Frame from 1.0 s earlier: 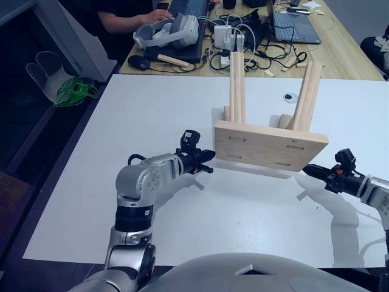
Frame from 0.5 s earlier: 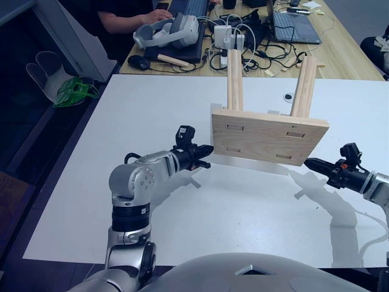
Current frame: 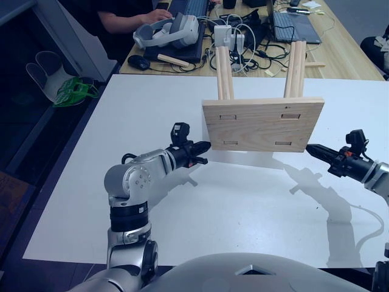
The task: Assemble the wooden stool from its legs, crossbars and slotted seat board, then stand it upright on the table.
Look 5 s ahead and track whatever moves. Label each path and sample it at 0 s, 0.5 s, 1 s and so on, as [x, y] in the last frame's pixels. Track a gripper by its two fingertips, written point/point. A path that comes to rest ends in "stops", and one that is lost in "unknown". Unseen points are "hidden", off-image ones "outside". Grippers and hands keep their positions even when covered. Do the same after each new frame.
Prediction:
wooden stool: [261, 111] [267, 106] [269, 102] [271, 97] [272, 93] [272, 88] [272, 85] [272, 81] [272, 79] [270, 77] [270, 75]
left gripper: [211, 144]/[210, 145] [212, 134]/[211, 136] [213, 131]/[213, 133] [214, 125]/[214, 127] [215, 119]/[214, 122] [215, 114]/[215, 116] [215, 109]/[215, 111] [215, 104]/[215, 106] [215, 100]/[215, 102] [215, 97]/[215, 99] [214, 92]/[214, 94]
right gripper: [307, 146]/[306, 148] [309, 145]/[308, 147] [312, 141]/[311, 142] [315, 135]/[314, 137] [318, 129]/[317, 132] [321, 124]/[320, 127] [324, 119]/[322, 122] [326, 114]/[325, 117] [328, 110]/[326, 113] [329, 105]/[328, 108] [331, 102]/[329, 105]

